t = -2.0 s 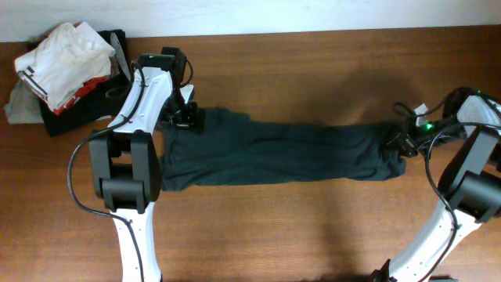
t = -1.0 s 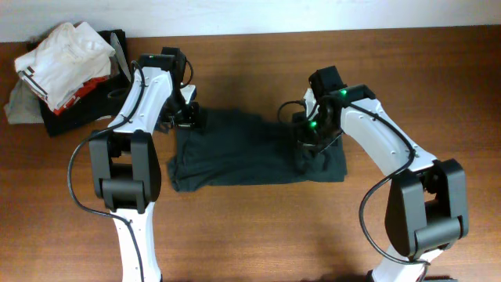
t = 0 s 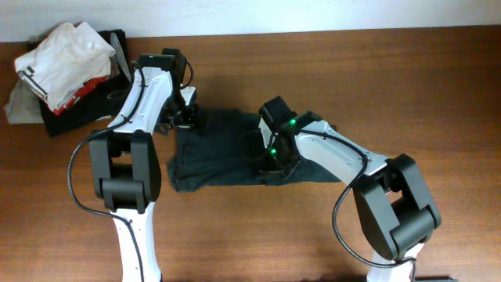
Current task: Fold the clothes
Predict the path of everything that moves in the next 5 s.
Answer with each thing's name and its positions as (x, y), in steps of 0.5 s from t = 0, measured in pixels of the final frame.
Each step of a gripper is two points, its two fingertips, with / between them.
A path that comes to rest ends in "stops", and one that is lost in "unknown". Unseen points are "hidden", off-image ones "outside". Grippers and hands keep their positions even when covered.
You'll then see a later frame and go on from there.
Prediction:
dark Nike T-shirt: (253, 151) (253, 151) (253, 151) (260, 151) (204, 137) (233, 140) (235, 140) (237, 139) (240, 137) (243, 137) (246, 139)
robot's left gripper: (170, 135)/(203, 136) (170, 134)/(204, 135) (174, 144)/(207, 141) (211, 149)/(223, 147) (163, 128)/(163, 128) (227, 121)/(228, 122) (254, 128)/(269, 130) (220, 106)/(238, 106) (258, 108)/(273, 108) (280, 108)/(294, 109) (224, 76)/(256, 83)
robot's right gripper: (257, 173)/(265, 173) (348, 100)/(383, 115) (400, 105)/(436, 123) stops

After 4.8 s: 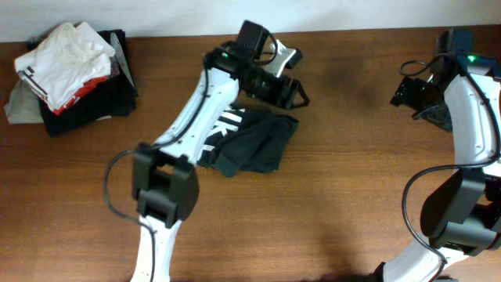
dark Nike T-shirt: (246, 139) (246, 139) (246, 140) (246, 140) (246, 142) (247, 144) (247, 144) (247, 145) (247, 145) (247, 145) (253, 147)
robot's left gripper: (288, 96)/(308, 102) (181, 112)/(215, 112) (227, 153)/(256, 157) (259, 154)/(270, 157) (307, 168)/(319, 175) (226, 152)/(254, 155) (255, 155)/(264, 157) (282, 159)/(286, 160) (268, 130)/(287, 137) (193, 119)/(215, 114) (225, 130)/(241, 128)

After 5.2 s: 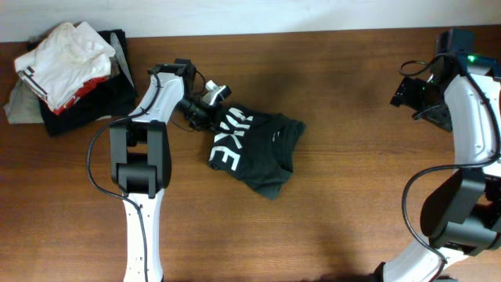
dark Nike T-shirt: (257, 148) (212, 117) (151, 77) (89, 42) (74, 50) (64, 58) (63, 59) stops
robot's left gripper: (232, 132)/(233, 132) (190, 100)/(192, 101) (133, 50)/(136, 51) (46, 34)/(49, 33) (32, 60)/(35, 58) (9, 68)/(33, 50) (73, 46)/(73, 46) (96, 44)/(96, 44) (53, 10)/outside (53, 37)/(96, 20) (54, 39)/(98, 22)
robot's right gripper: (400, 105)/(437, 123) (400, 105)/(437, 123) (400, 105)/(437, 123) (400, 105)/(437, 123) (400, 105)/(437, 123) (400, 105)/(437, 123) (400, 105)/(437, 123) (400, 105)/(437, 123) (400, 105)/(437, 123) (407, 71)/(441, 90) (401, 79)/(439, 99)

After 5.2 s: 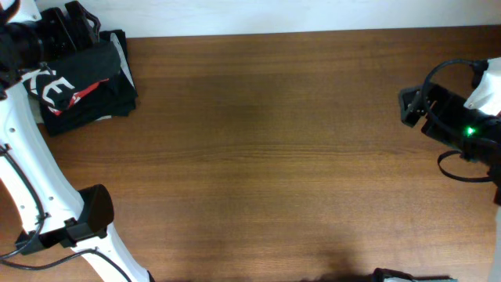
robot's left gripper: (54, 40)/(98, 22) (54, 40)/(98, 22) (54, 40)/(98, 23) (54, 40)/(98, 22) (54, 40)/(98, 22) (54, 40)/(98, 22) (72, 73)/(112, 53) (101, 173)/(143, 159) (136, 165)/(177, 171) (126, 181)/(166, 178) (125, 182)/(165, 178)
robot's right gripper: (402, 94)/(442, 114) (406, 108)/(449, 125) (363, 157)/(401, 158) (361, 166)/(398, 166) (354, 171)/(391, 169) stops

